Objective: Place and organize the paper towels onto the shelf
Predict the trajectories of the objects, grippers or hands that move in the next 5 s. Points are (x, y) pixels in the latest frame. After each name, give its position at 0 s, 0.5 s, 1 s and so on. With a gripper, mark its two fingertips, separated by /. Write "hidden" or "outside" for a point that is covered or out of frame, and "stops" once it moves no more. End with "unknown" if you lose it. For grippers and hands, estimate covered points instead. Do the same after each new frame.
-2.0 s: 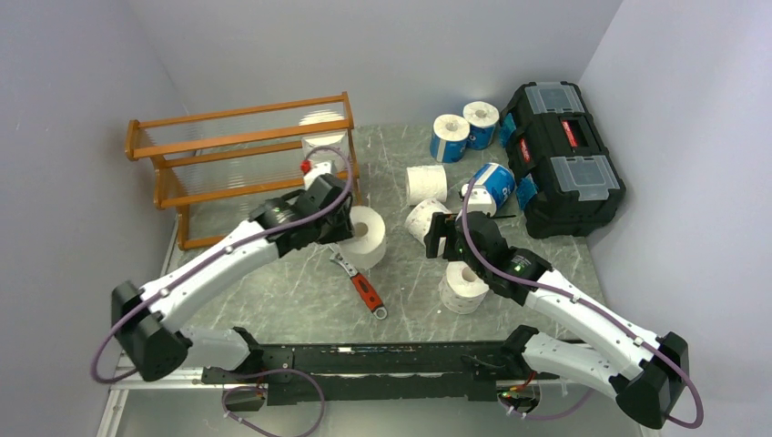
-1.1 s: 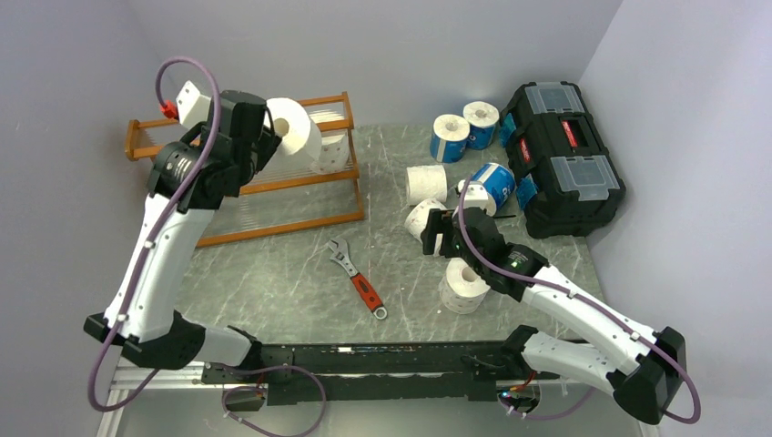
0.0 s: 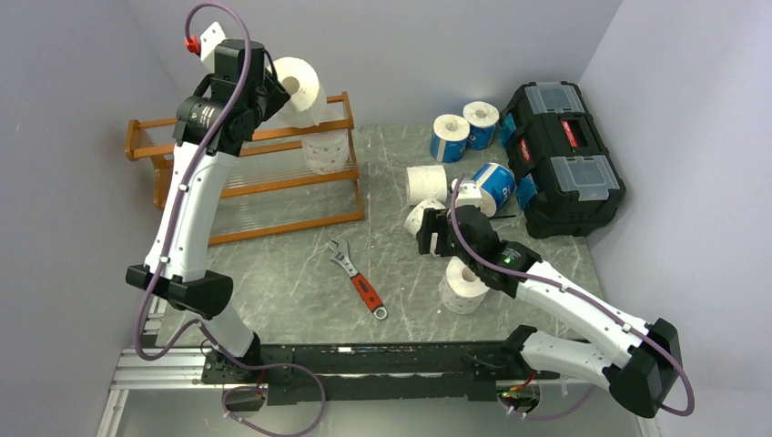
plain white paper towel roll: (298, 93) (315, 93) stops
robot's left gripper: (272, 98)/(282, 89) (289, 97)/(299, 89) (288, 95)/(299, 86) (290, 93)/(300, 85) (288, 89)/(303, 77) (285, 92)/(302, 77) (272, 109)/(293, 102) (293, 102)/(320, 105) (299, 104)/(325, 107) stops

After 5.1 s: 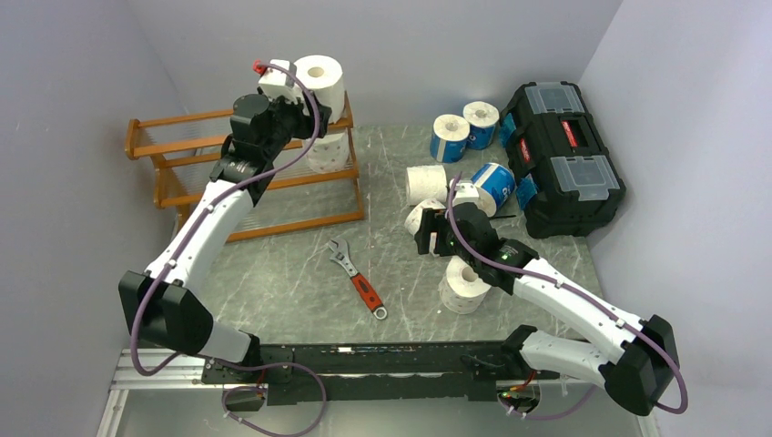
dotted white paper towel roll: (464, 286) (464, 286) (464, 286) (464, 286) (464, 286) (464, 286) (464, 286) (464, 287) (448, 272) (412, 247) (389, 237)
robot's left gripper: (304, 104)/(330, 108) (272, 119)/(304, 123) (292, 217)/(321, 217) (310, 255)/(335, 253) (310, 263)/(334, 259) (311, 265)/(335, 261) (311, 266)/(335, 261) (311, 266)/(335, 262) (310, 266)/(334, 261) (306, 264)/(330, 257) (301, 264)/(326, 257)
robot's right gripper: (416, 236)/(445, 233) (416, 236)/(445, 234) (434, 226)/(464, 229) (445, 236)/(474, 241) (439, 260)/(467, 259) (437, 269)/(465, 267) (442, 275)/(465, 273) (446, 277)/(459, 275) (437, 260)/(450, 258) (390, 240)/(401, 236) (372, 239)/(382, 234)

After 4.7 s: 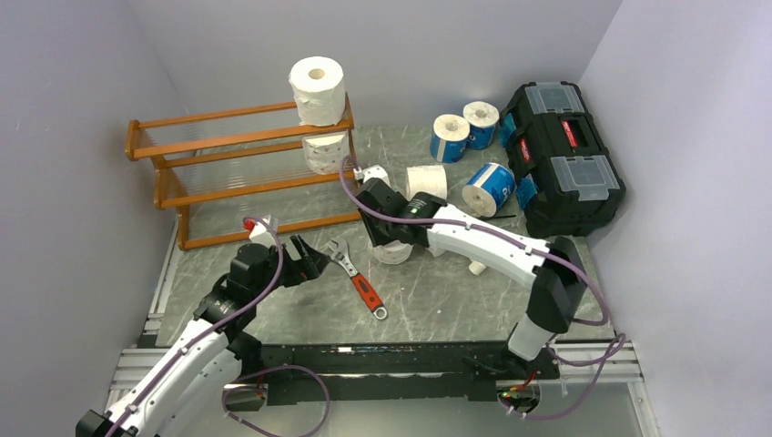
dotted white paper towel roll: (392, 237) (386, 238) (386, 239) (385, 240) (385, 240) (385, 240) (385, 240) (385, 240) (385, 240) (384, 240) (373, 242)
robot's left gripper: (304, 264)/(328, 257) (299, 265)/(325, 258) (299, 267)/(325, 260) (284, 262)/(312, 247) (288, 259)/(318, 245) (327, 238)/(359, 229) (348, 241)/(377, 232) (352, 240)/(378, 233) (355, 236)/(381, 228) (362, 236)/(376, 232) (362, 237)/(366, 236)
robot's right gripper: (375, 235)/(386, 231) (369, 238)/(379, 233) (360, 245)/(384, 232) (367, 220)/(402, 207) (424, 213)/(460, 218) (435, 216)/(470, 224) (441, 221)/(476, 228) stops

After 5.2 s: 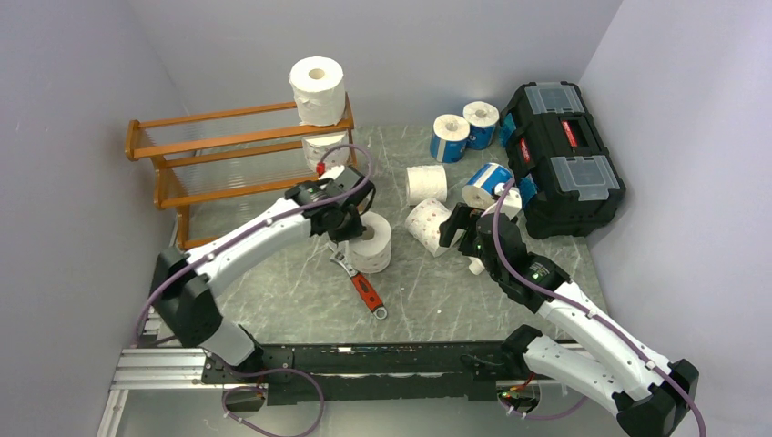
dotted white paper towel roll: (369, 243) (312, 186) (251, 155) (262, 167) (263, 174) (267, 170) (268, 170) (269, 171) (271, 174) (273, 177) (276, 170)
robot's left gripper: (353, 236)/(357, 234) (288, 193)/(292, 189) (227, 164)/(229, 159) (246, 183)/(248, 178) (245, 176)/(247, 172) (249, 171)/(251, 167) (250, 171)/(252, 167) (251, 172)/(253, 168) (249, 175)/(252, 171) (255, 175)/(258, 171) (259, 166)/(261, 162)

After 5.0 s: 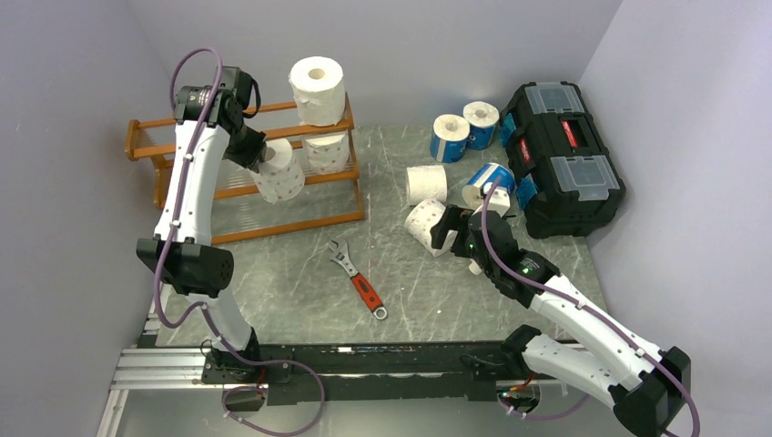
dotted white paper towel roll: (276, 170) (279, 168) (280, 167) (280, 167) (280, 167) (280, 167) (280, 167) (281, 166) (281, 164) (280, 155) (278, 152)
robot's left gripper: (258, 167)/(261, 163) (260, 163)/(262, 159) (259, 165)/(265, 155) (260, 162)/(268, 147) (246, 171)/(262, 148) (243, 191)/(278, 183) (254, 177)/(290, 178) (258, 180)/(293, 181) (256, 181)/(290, 179) (256, 173)/(290, 171) (260, 169)/(292, 166)

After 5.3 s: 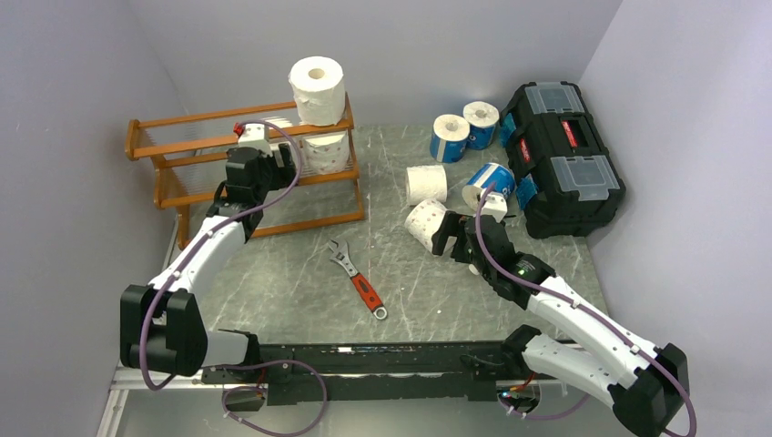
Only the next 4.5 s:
robot's left gripper: (261, 167)/(293, 164) (268, 166)/(300, 164) (258, 171)/(293, 166) (219, 191)/(256, 177) (249, 233)/(281, 221) (290, 259)/(315, 256) stops
robot's right gripper: (434, 236)/(468, 241) (434, 236)/(468, 242) (434, 236)/(468, 242) (434, 236)/(468, 242) (439, 238)/(471, 246) (444, 237)/(465, 250) (437, 231)/(454, 244) (435, 230)/(450, 243) (436, 227)/(447, 236) (437, 227)/(444, 232)

